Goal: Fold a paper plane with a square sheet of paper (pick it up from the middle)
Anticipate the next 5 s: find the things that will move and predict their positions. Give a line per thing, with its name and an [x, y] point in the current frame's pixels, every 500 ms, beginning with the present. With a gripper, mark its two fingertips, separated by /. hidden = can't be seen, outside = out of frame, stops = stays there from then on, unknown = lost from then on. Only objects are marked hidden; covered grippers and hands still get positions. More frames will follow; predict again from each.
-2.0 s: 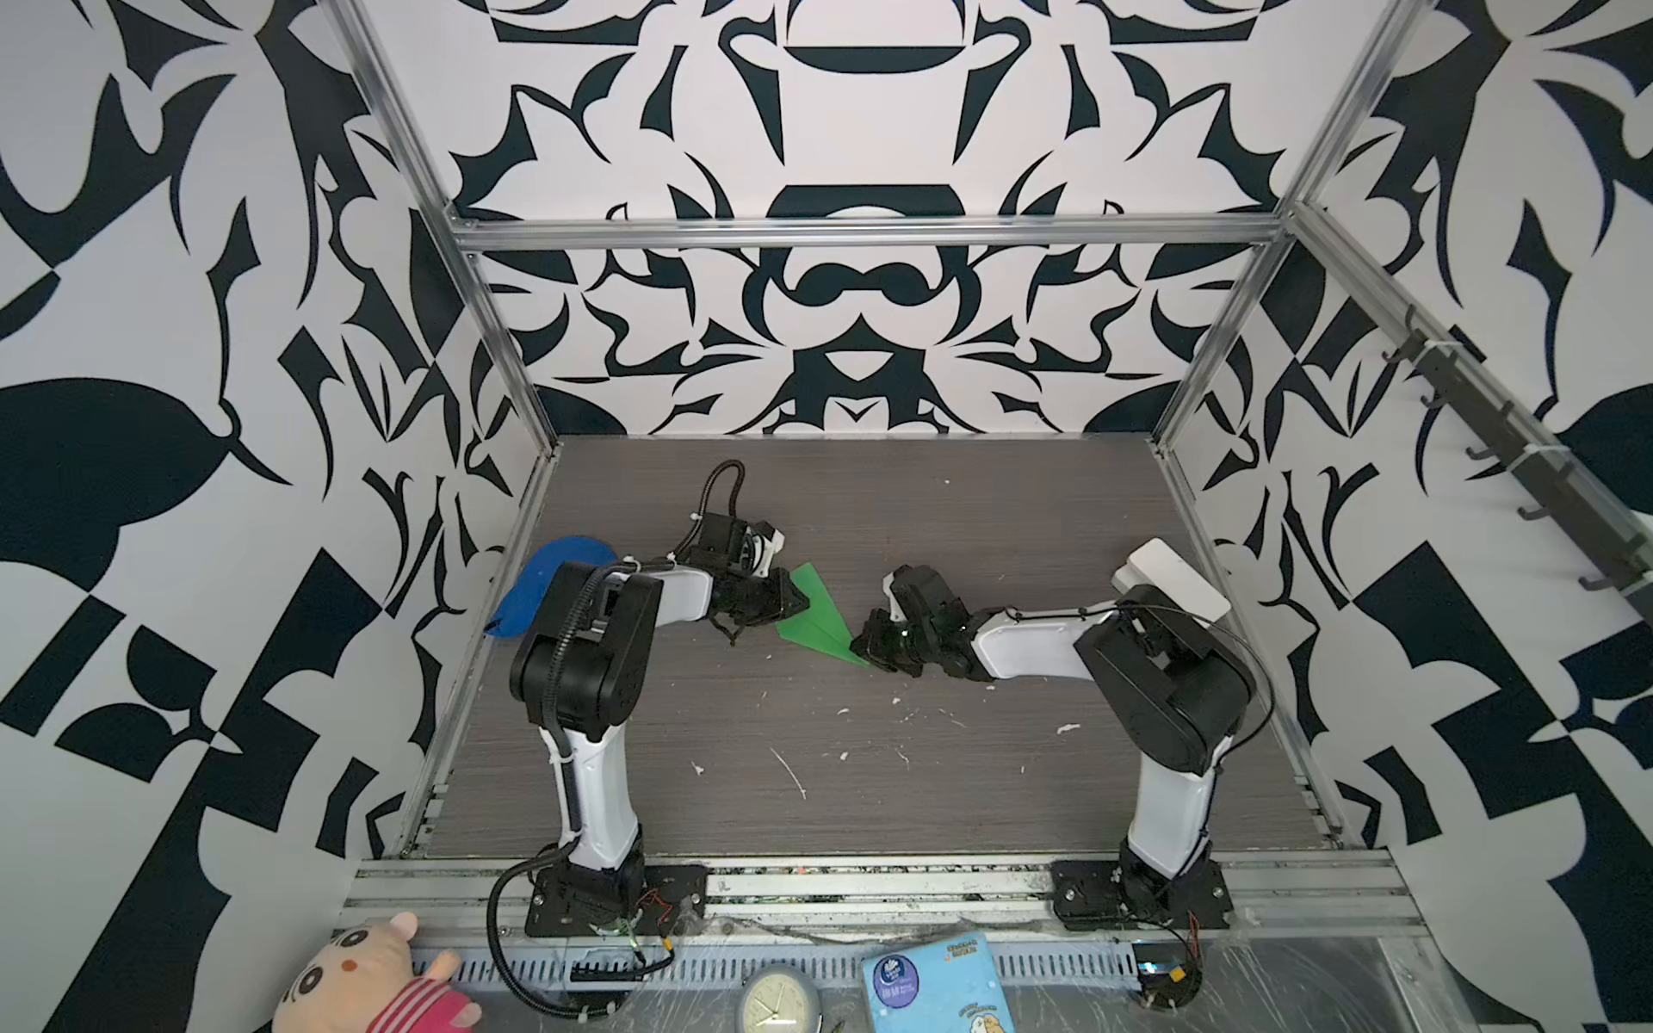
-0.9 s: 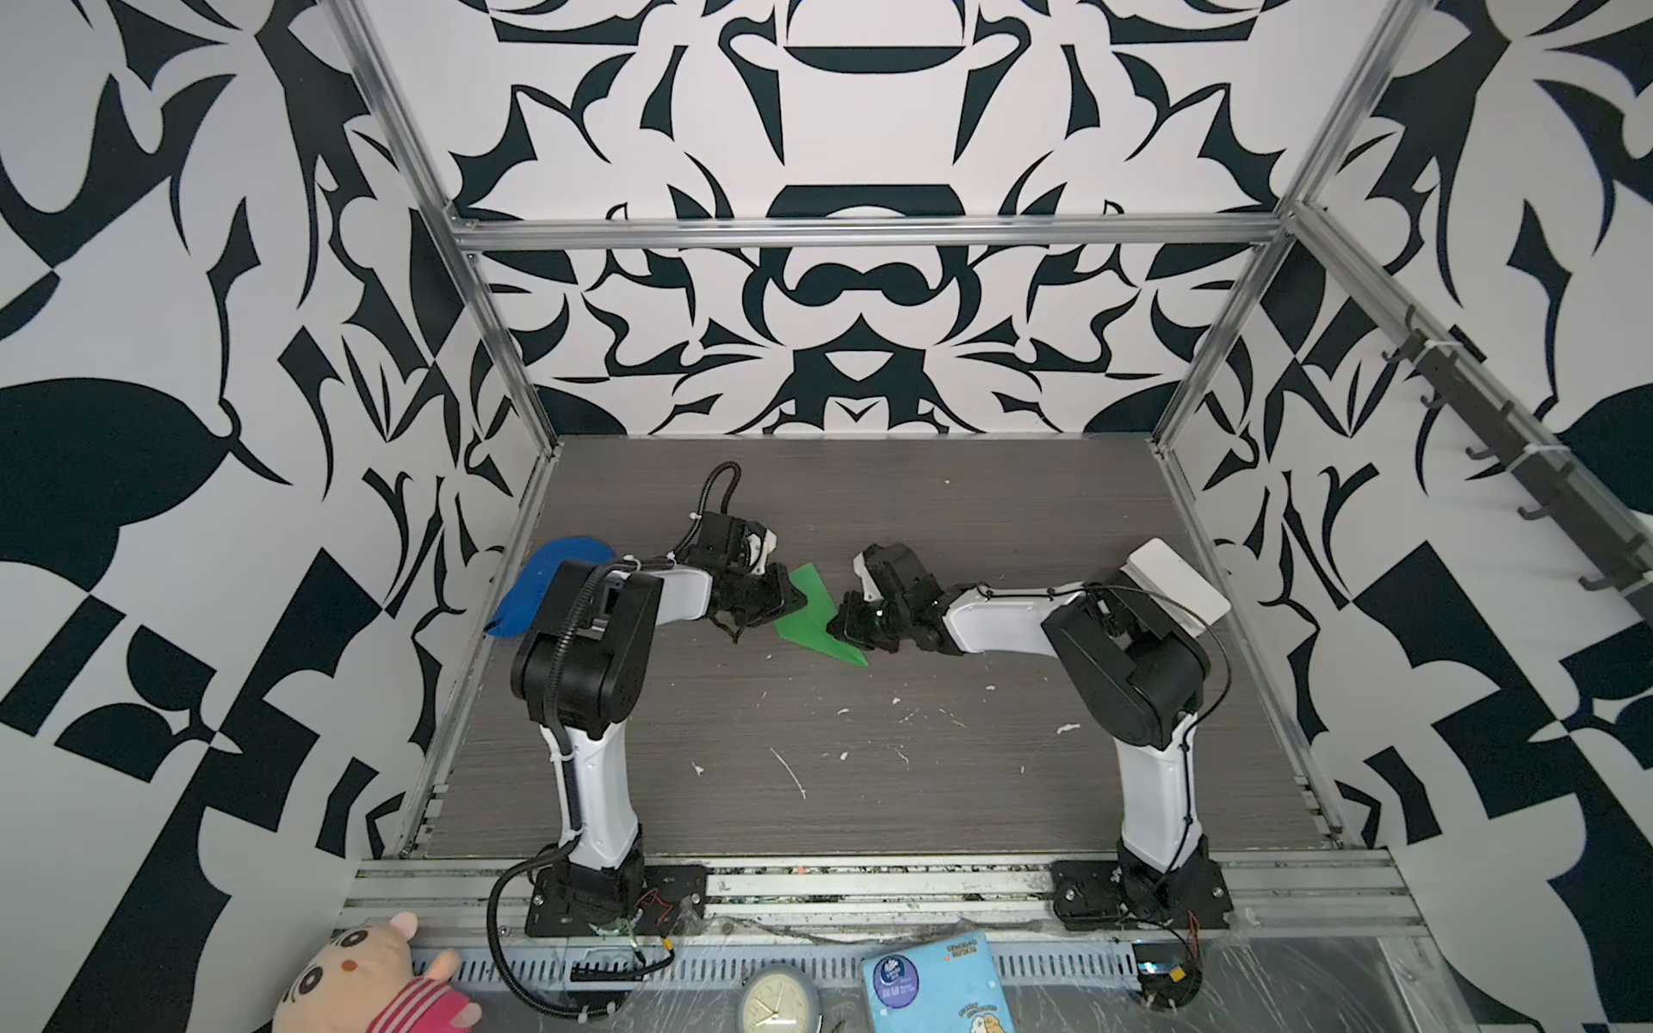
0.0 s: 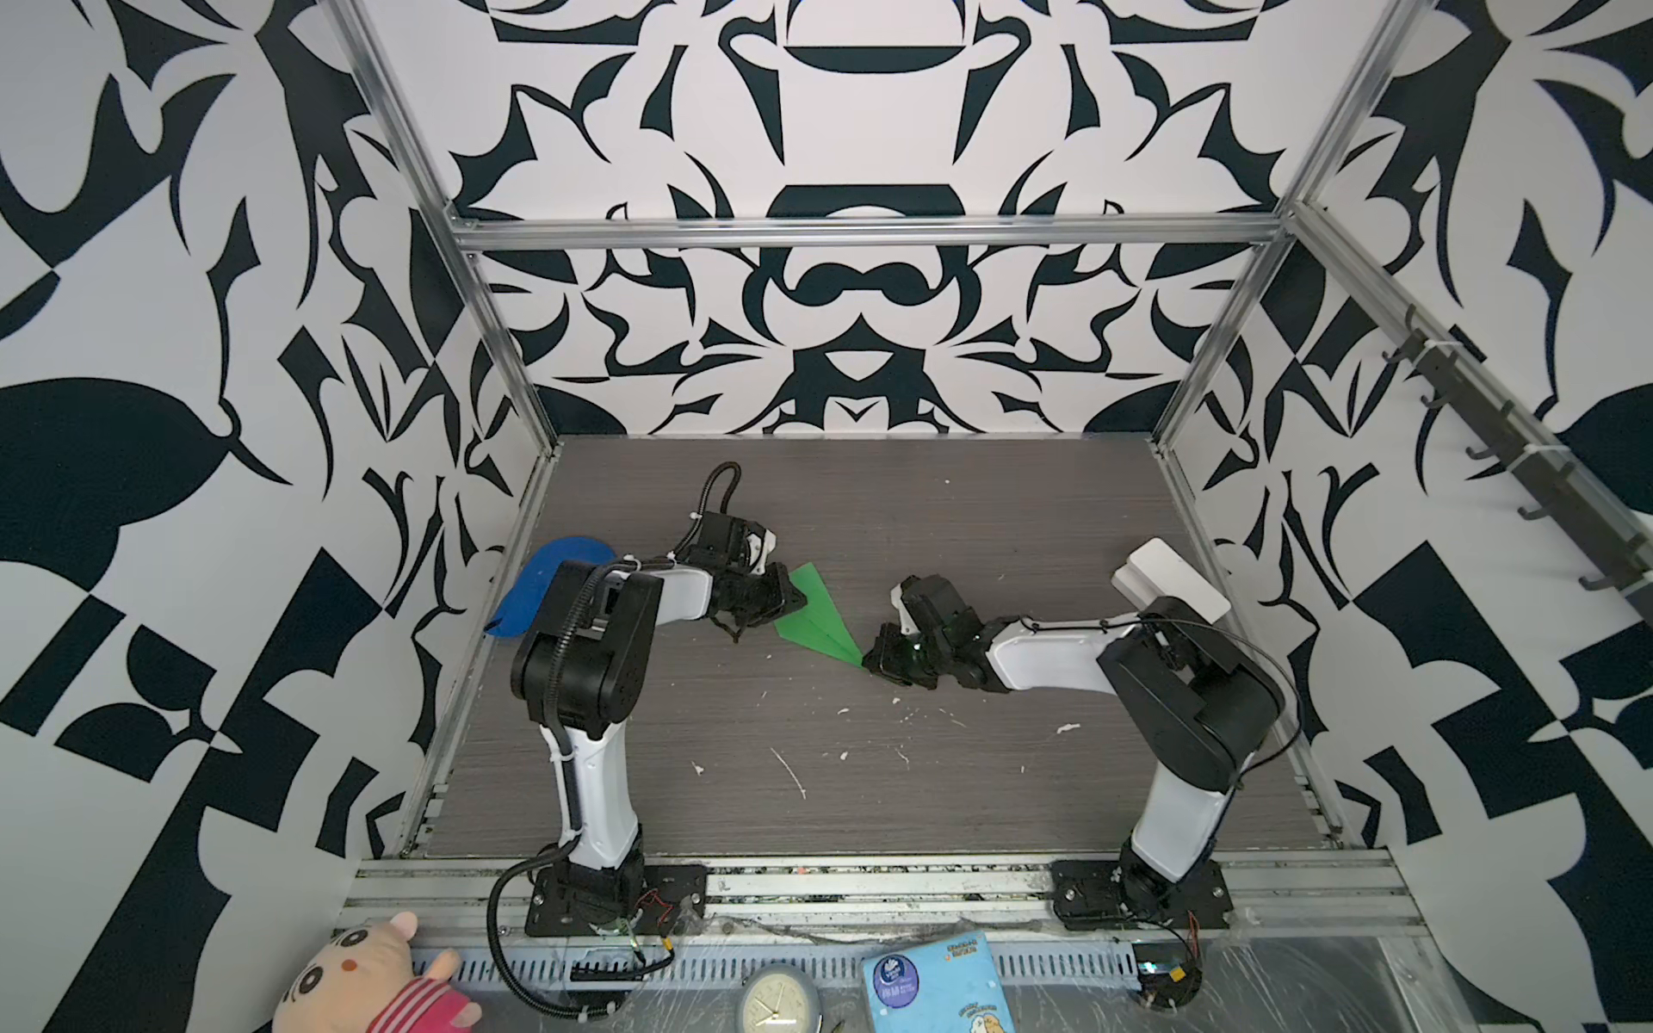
robot's left gripper: [800, 603]/[803, 601] [800, 604]/[803, 601] [800, 603]/[803, 601] [800, 603]/[803, 601] [800, 603]/[803, 601] [799, 602]/[804, 600] [796, 601]/[804, 599] [799, 607]/[805, 607] [799, 605]/[805, 605] [774, 597]/[780, 596] [758, 585]/[765, 583]
robot's right gripper: [864, 664]/[864, 664] [819, 618]/[819, 618] [817, 625]/[817, 625] [845, 656]/[845, 656] [837, 640]/[837, 640] [825, 628]/[825, 628] [840, 632]/[840, 632] stops

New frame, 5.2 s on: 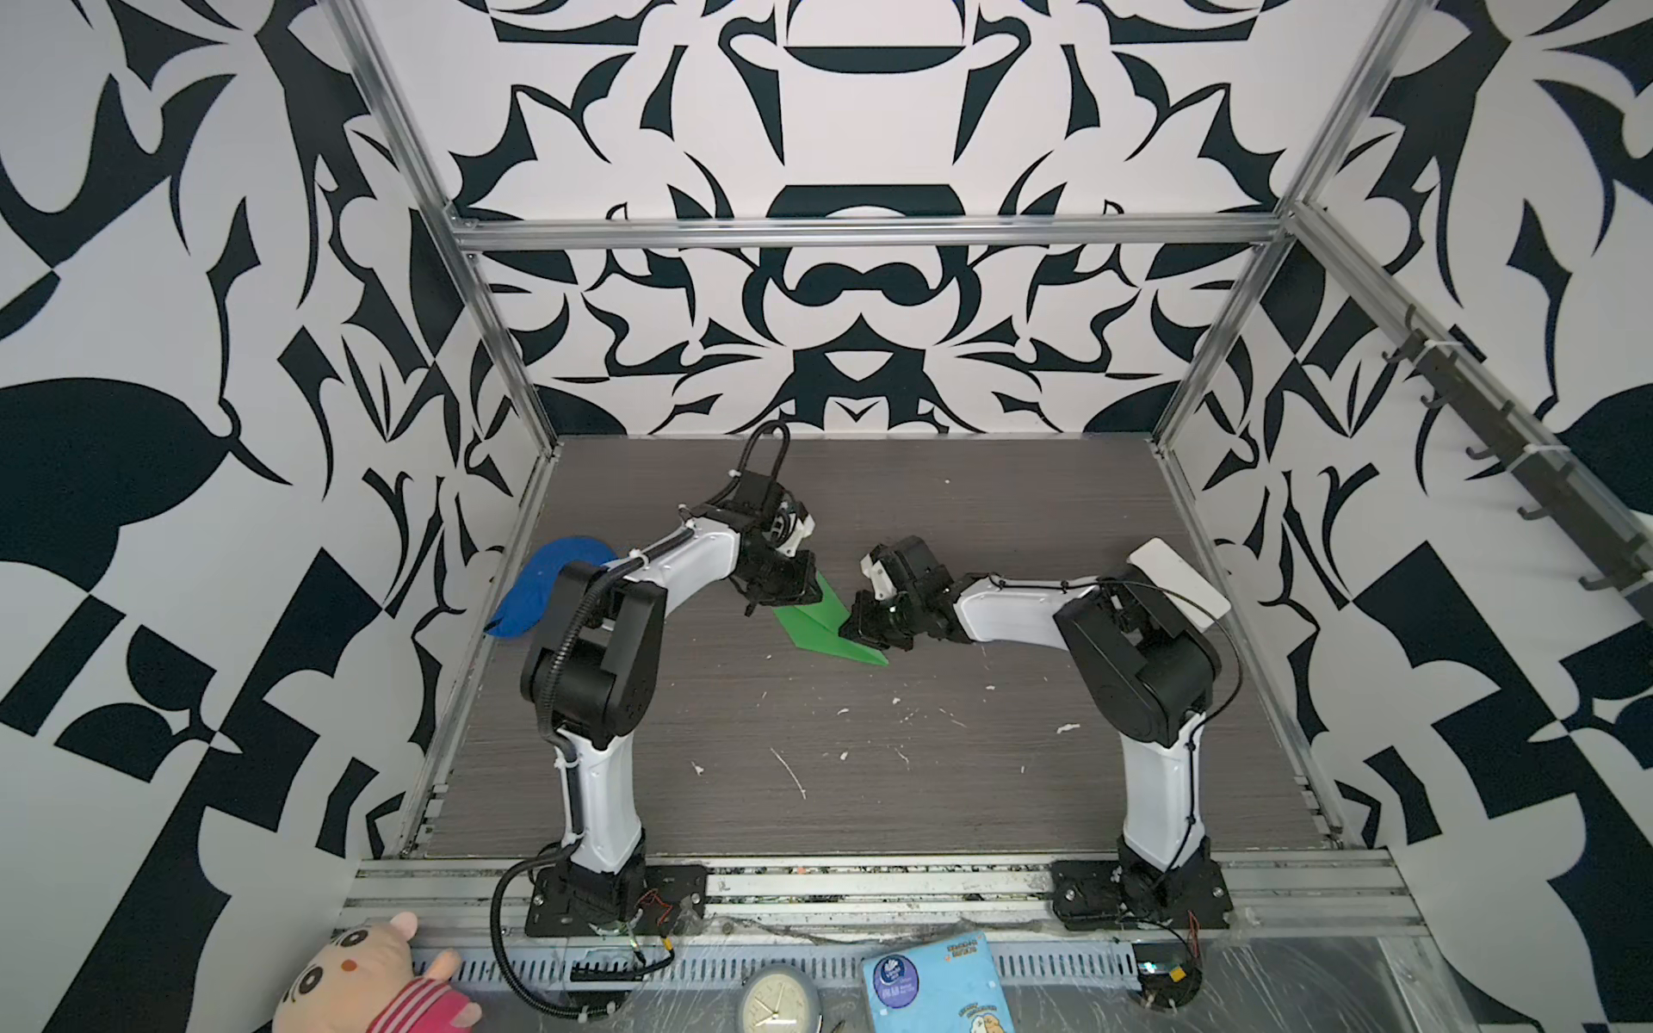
robot's left gripper: [812, 598]/[819, 597] [812, 614]/[817, 614] [750, 585]/[757, 584] [815, 596]/[823, 595] [814, 612]/[819, 612] [811, 612]/[815, 612] [811, 612]/[815, 612] [811, 611]/[815, 611] [812, 608]/[823, 607] [790, 589]/[820, 569] [811, 600]/[824, 587]
robot's right gripper: [842, 635]/[842, 635] [842, 635]/[842, 635] [842, 635]/[842, 635] [842, 635]/[842, 635] [842, 635]/[842, 635] [863, 655]/[863, 655] [881, 660]/[881, 660] [864, 647]/[864, 647] [900, 658]/[900, 658] [869, 616]/[873, 616] [866, 616]/[873, 616]

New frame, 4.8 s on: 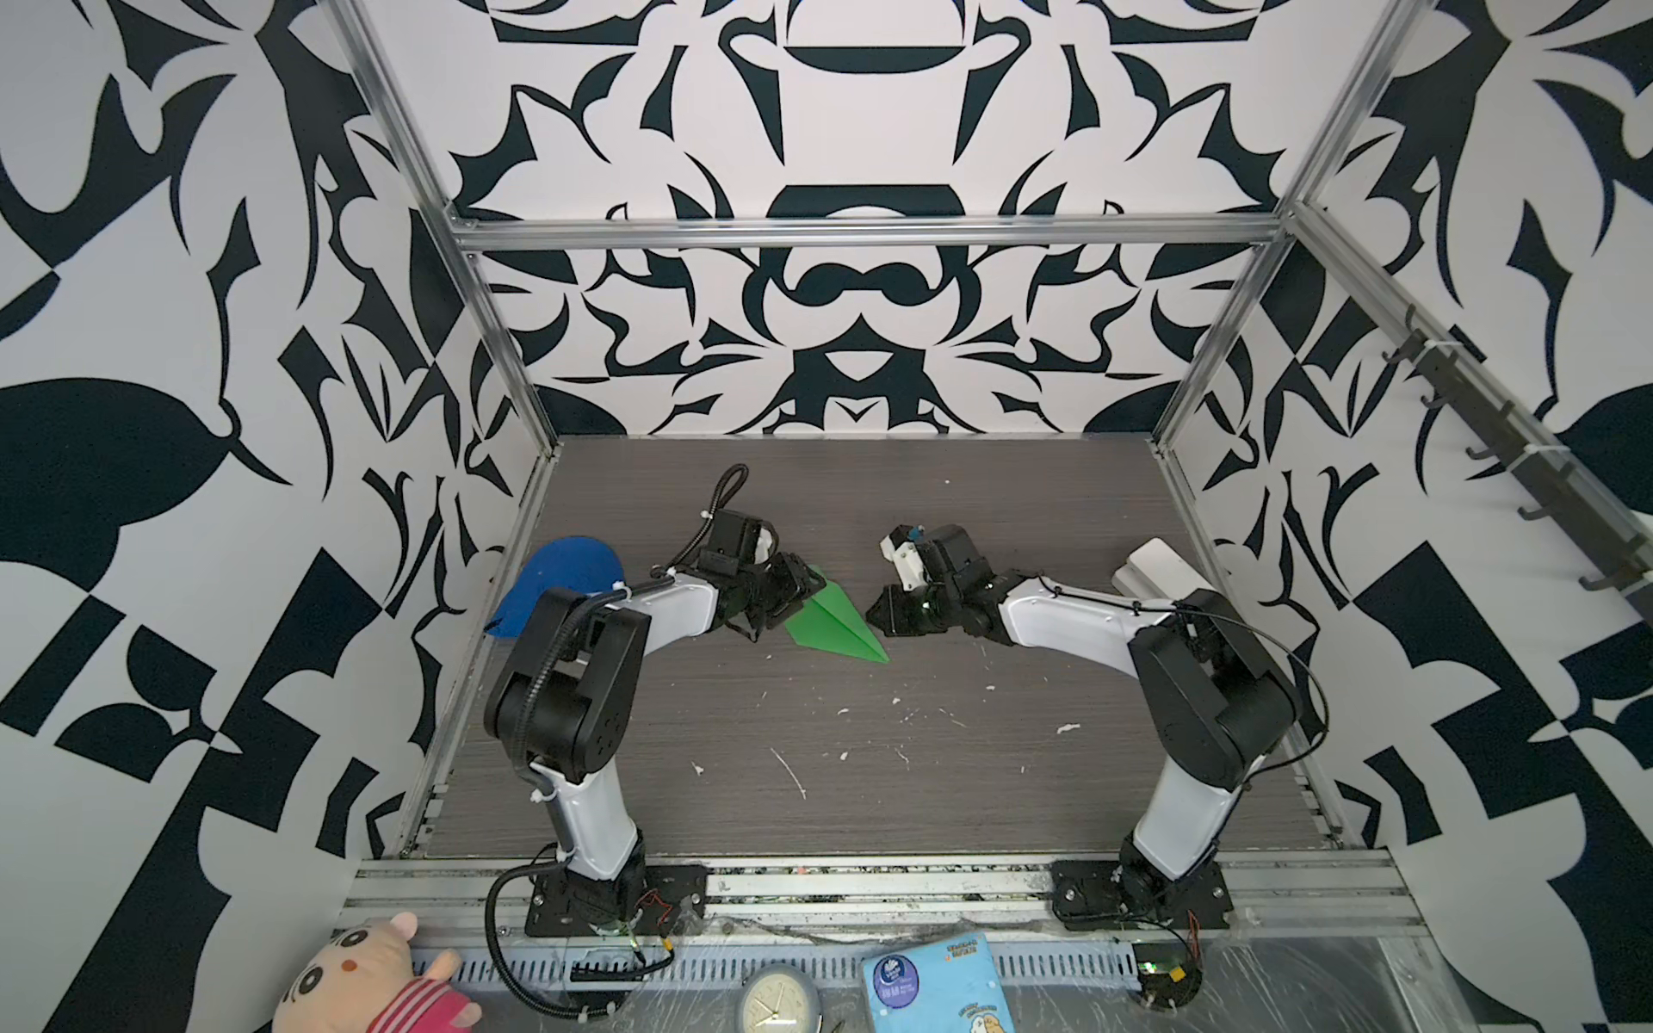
green paper sheet: [821, 617] [800, 602] [764, 577] [728, 553] [778, 583] [804, 609] [808, 615] [808, 615] [831, 604] [866, 602] [902, 602]
robot's left gripper: [802, 602]/[824, 583] [817, 585]/[817, 584] [750, 547]/[751, 547] [753, 571]/[753, 572] [811, 601]/[821, 608] [857, 590]/[889, 599] [732, 569]/[779, 549] [685, 593]/[733, 556] [697, 587]/[746, 554] [825, 589]/[880, 609] [896, 617]/[923, 657]
robot's right gripper: [866, 618]/[871, 618] [877, 612]/[885, 612] [918, 584]/[943, 585] [944, 589]/[973, 591] [951, 591]/[979, 595] [951, 592]/[979, 596] [847, 632]/[879, 632] [793, 637]/[812, 640] [816, 620]/[816, 620] [919, 604]/[919, 604] [931, 609]/[931, 609]

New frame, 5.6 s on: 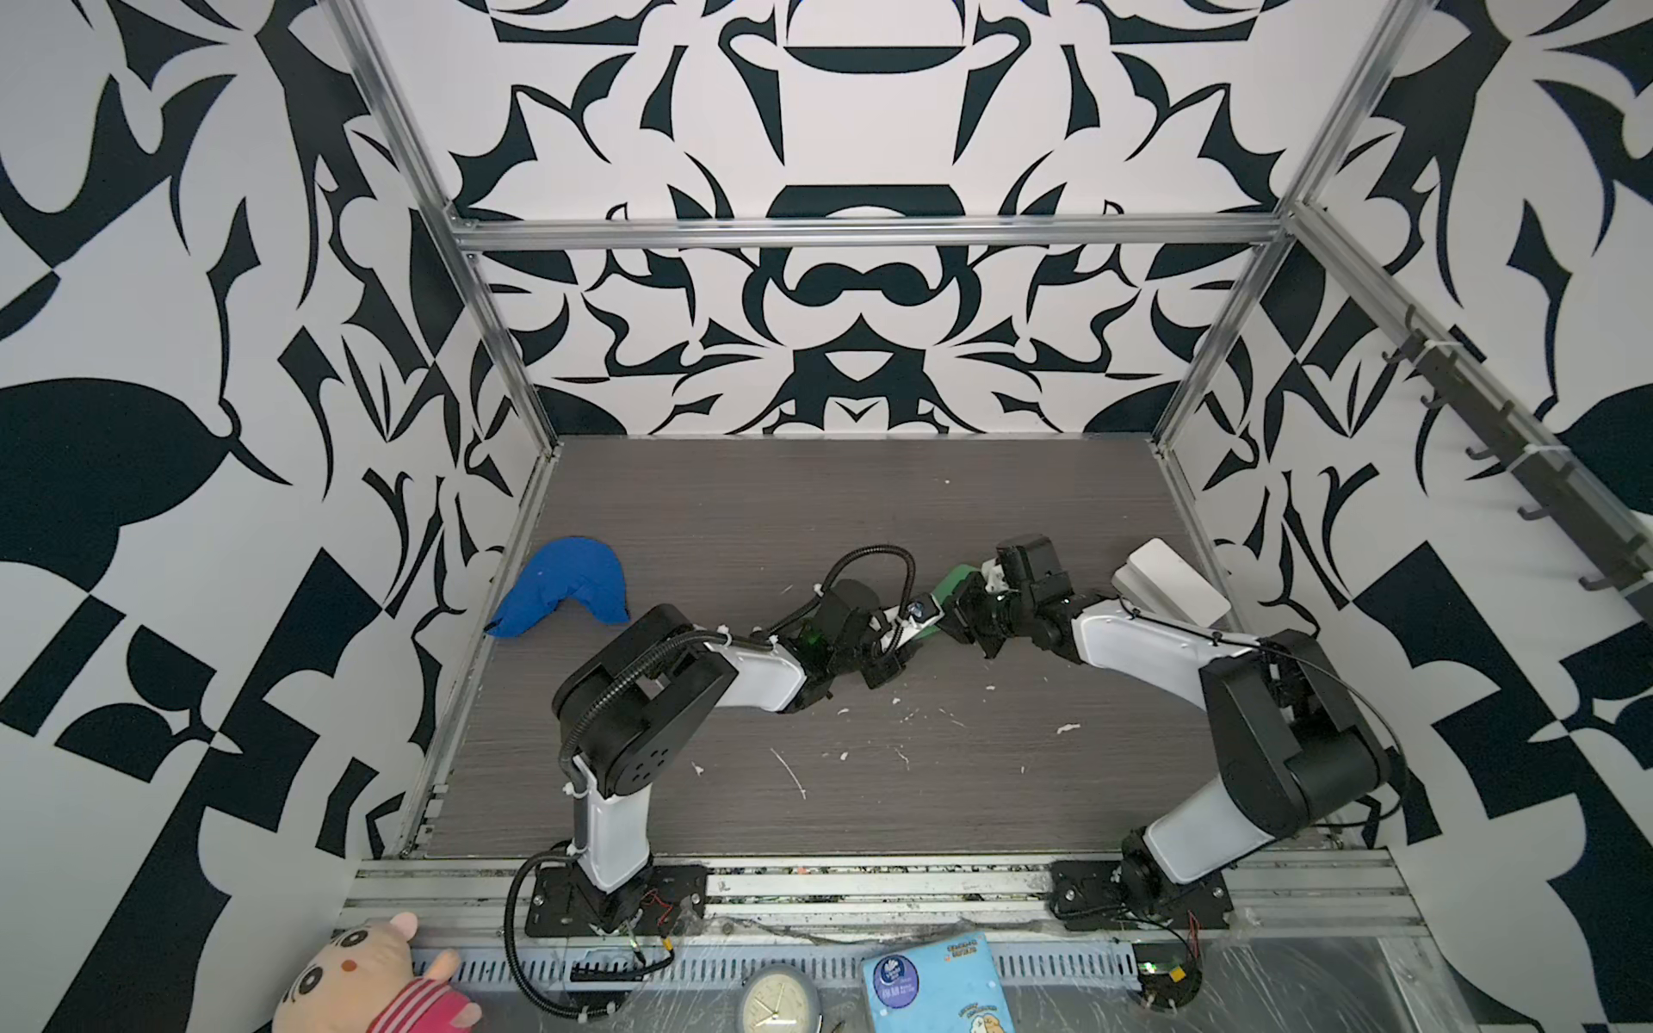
green paper sheet: [945, 602] [945, 609] [945, 609] [945, 621] [949, 626] [956, 627] [938, 614] [912, 598] [924, 605] stops
robot's left gripper: [910, 625]/[920, 645] [915, 626]/[921, 637] [913, 629]/[920, 641] [914, 639]/[915, 641] [913, 639]/[914, 641] [934, 631]/[936, 633] [912, 635]/[913, 635] [880, 624]/[881, 624] [911, 640]/[913, 640] stops
robot's right gripper: [929, 617]/[929, 617] [926, 623]/[926, 623] [927, 625]/[927, 625] [927, 612]/[938, 632] [941, 600]/[963, 625] [958, 585]/[984, 599] [966, 613]/[991, 623] [936, 618]/[957, 625] [926, 610]/[936, 613] [936, 619]/[958, 623] [931, 622]/[955, 626]

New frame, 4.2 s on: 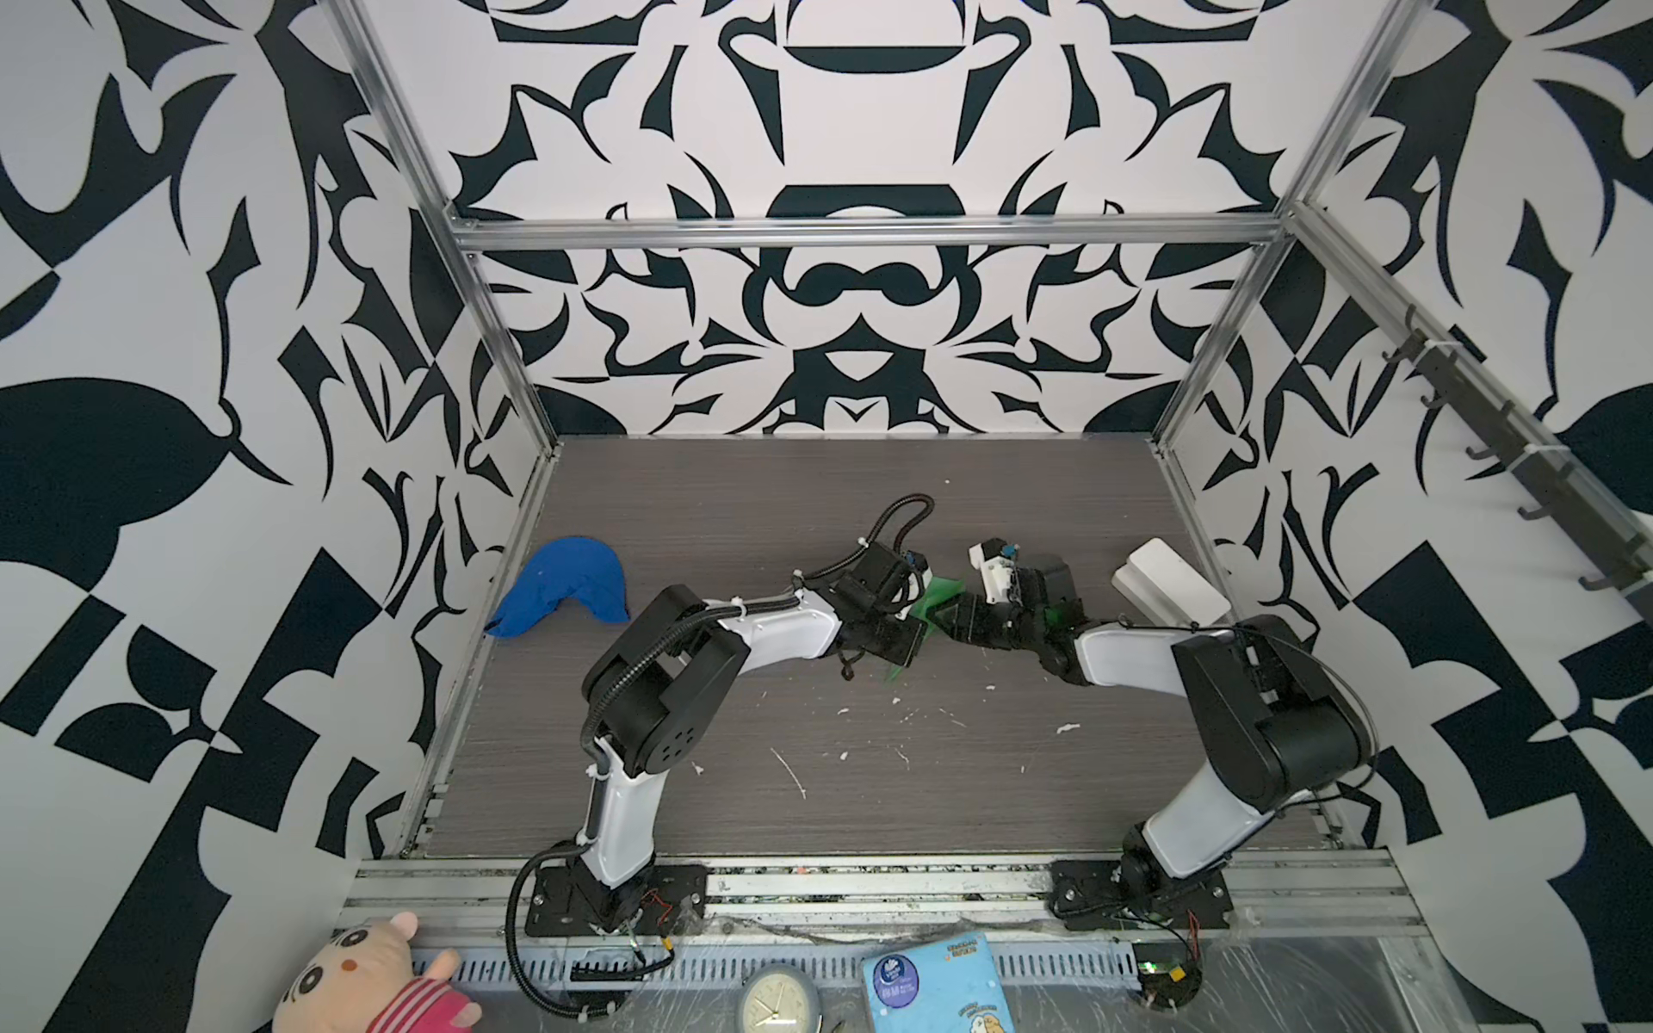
green paper sheet: [930, 609] [922, 615] [922, 616] [920, 616] [912, 612] [906, 608] stops

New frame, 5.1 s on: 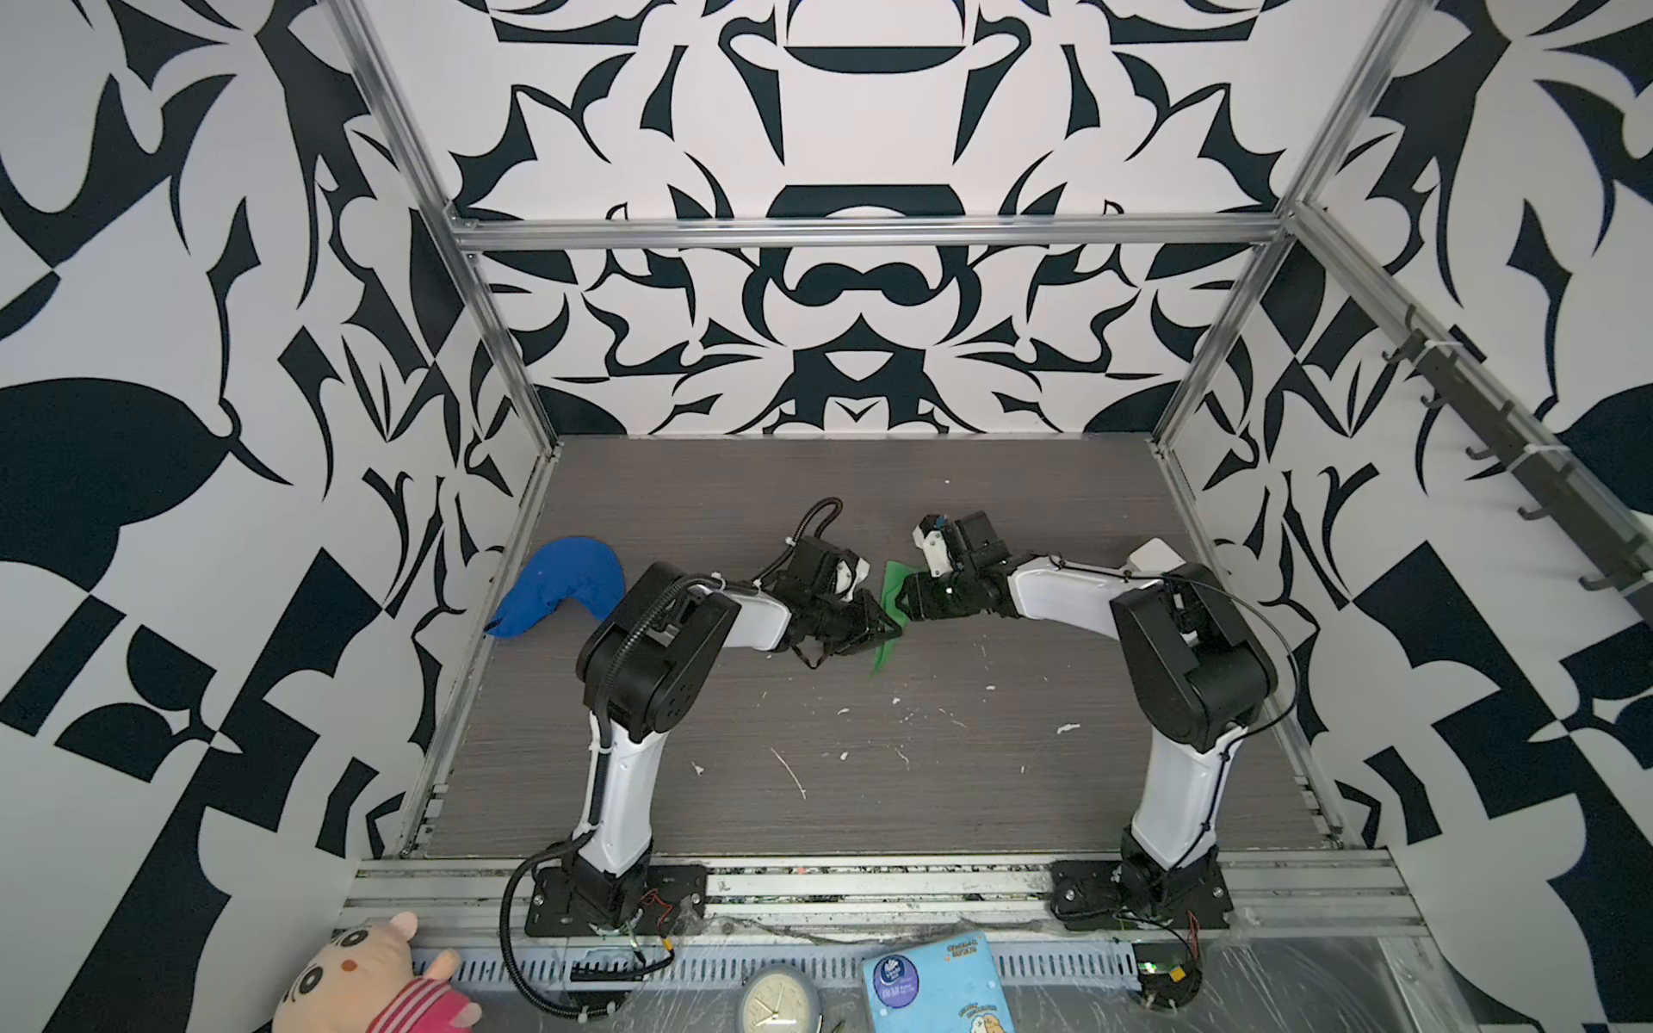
robot's left gripper: [892, 636]/[900, 632] [886, 637]/[893, 633] [881, 626]/[892, 621] [865, 627]/[878, 621] [872, 649]/[883, 644] [877, 653]/[881, 651] [877, 659]/[880, 658] [875, 651]/[888, 647] [874, 657]/[889, 657] stops

